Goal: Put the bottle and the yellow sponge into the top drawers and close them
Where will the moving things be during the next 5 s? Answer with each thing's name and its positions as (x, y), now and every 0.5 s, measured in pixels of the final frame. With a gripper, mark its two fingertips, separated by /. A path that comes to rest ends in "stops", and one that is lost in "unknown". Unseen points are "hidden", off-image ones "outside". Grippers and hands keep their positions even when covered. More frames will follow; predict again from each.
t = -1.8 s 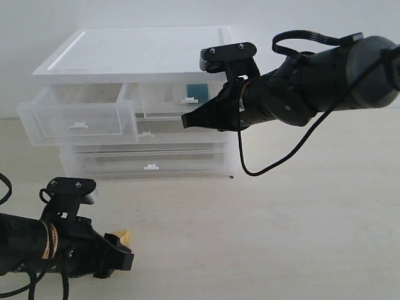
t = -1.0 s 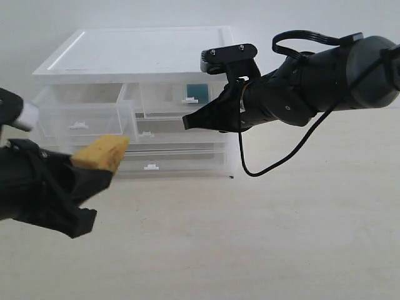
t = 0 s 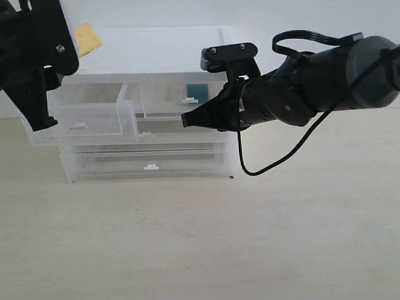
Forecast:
yellow sponge: (82, 41) (83, 32) (60, 71) (69, 77) (73, 82) (87, 98) (100, 113) (100, 113) (100, 113) (103, 103) (107, 96)
small clear plastic drawer: (80, 114) (80, 114) (80, 114) (80, 114) (80, 114) (80, 116) (81, 117) (81, 117) (82, 117) (88, 109) (94, 101)
robot's left gripper: (53, 32)/(65, 63) (65, 35)/(85, 54) (42, 65)/(47, 88) (52, 72)/(57, 93) (57, 76)/(62, 97) (59, 78)/(64, 99) (46, 36)/(65, 61) (55, 104)/(57, 104) (65, 133)/(67, 134) (75, 121)/(77, 121) (77, 103)/(79, 104)

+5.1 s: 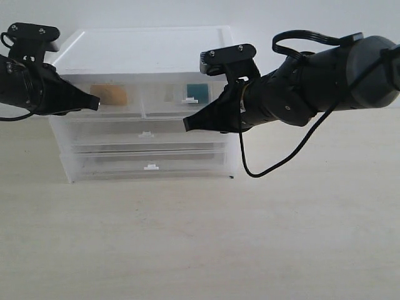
robot's left gripper: (78, 102)/(80, 103) (75, 97)/(77, 98) (31, 75)/(34, 75) (11, 53)/(14, 53) outside outside outside outside outside outside outside
robot's right gripper: (214, 121)/(214, 121) (214, 121)/(214, 121) (224, 104)/(224, 104) (237, 73)/(237, 73) (274, 63)/(274, 63) (393, 43)/(393, 43) outside outside outside stops

